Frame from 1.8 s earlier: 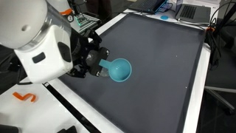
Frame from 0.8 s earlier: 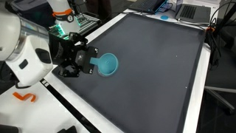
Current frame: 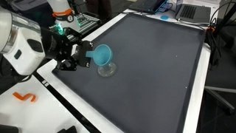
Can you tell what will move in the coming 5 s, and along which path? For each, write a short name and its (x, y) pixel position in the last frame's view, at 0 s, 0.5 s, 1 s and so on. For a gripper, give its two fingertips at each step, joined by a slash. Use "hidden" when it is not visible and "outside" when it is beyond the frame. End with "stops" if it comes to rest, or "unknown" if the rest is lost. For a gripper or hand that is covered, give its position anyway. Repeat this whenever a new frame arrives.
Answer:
blue measuring scoop: (101, 55) (101, 53) (104, 51) (107, 47) (110, 42) (113, 39) (113, 36) (113, 30) (115, 17) (116, 10) (117, 9)
gripper: (84, 61)/(86, 49) (85, 60)/(86, 49) (88, 59)/(89, 49) (91, 56)/(92, 46) (93, 53)/(95, 43) (95, 51)/(96, 42) (93, 49)/(95, 40) (88, 43)/(90, 35) (86, 29)/(86, 23) (86, 20)/(86, 14) (86, 21)/(86, 15)

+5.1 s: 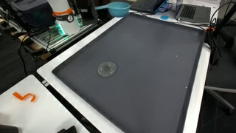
blue measuring scoop: (117, 9) (113, 26) (110, 47) (109, 56) (110, 61) (108, 63) stops
gripper: (86, 21)/(86, 15) (86, 36)/(86, 29) (88, 55)/(86, 47) (91, 66)/(88, 58) (91, 71)/(88, 64) (89, 73)/(87, 65) (88, 73)/(86, 65) (89, 73)/(87, 66) stops

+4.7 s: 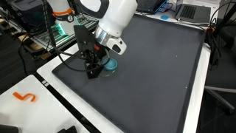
blue measuring scoop: (109, 64) (109, 64) (110, 64) (110, 64) (109, 63) (109, 61) (110, 54) (117, 43) (126, 34) (132, 31) (135, 33)
gripper: (90, 74)/(87, 67) (90, 74)/(87, 67) (90, 75)/(87, 67) (90, 75)/(87, 67) (91, 75)/(88, 67) (91, 74)/(87, 66) (90, 66)/(87, 59) (94, 54)/(92, 47) (105, 41)/(103, 36) (110, 35)/(109, 31) (113, 35)/(113, 32)

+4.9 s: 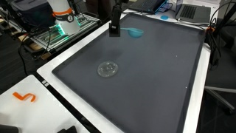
blue measuring scoop: (134, 33) (137, 37) (140, 41) (142, 43) (145, 44) (146, 44) (149, 45) (149, 49) (140, 56) (131, 62) (119, 62)
gripper: (112, 34)/(112, 32) (116, 39)/(116, 36) (119, 42)/(119, 39) (122, 44)/(122, 41) (123, 45)/(123, 42) (123, 45)/(123, 42) (124, 47)/(125, 42) (123, 54)/(124, 47) (114, 63)/(118, 54) (103, 67)/(107, 56) (94, 68)/(98, 57)

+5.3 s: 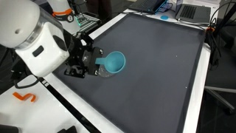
blue measuring scoop: (113, 62) (106, 62) (103, 60) (101, 59) (101, 56) (103, 53) (108, 50) (112, 49) (116, 49) (119, 48) (121, 50)
gripper: (91, 69)/(94, 57) (86, 70)/(88, 58) (85, 71)/(85, 59) (84, 69)/(84, 59) (85, 68)/(85, 57) (88, 65)/(88, 55) (92, 64)/(92, 54) (96, 63)/(95, 53) (99, 62)/(100, 53) (101, 60)/(103, 52) (102, 59)/(104, 52)

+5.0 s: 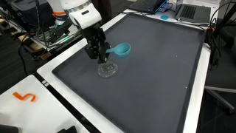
blue measuring scoop: (121, 50) (124, 46) (127, 43) (130, 39) (133, 35) (133, 29) (129, 20) (123, 12) (114, 9) (114, 14) (114, 26)
gripper: (102, 59)/(104, 52) (103, 56)/(106, 50) (106, 51)/(108, 45) (107, 45)/(110, 40) (109, 40)/(112, 36) (108, 35)/(111, 30) (104, 26)/(108, 22) (91, 19)/(98, 14) (83, 17)/(91, 12) (83, 17)/(91, 12) (87, 36)/(93, 30)

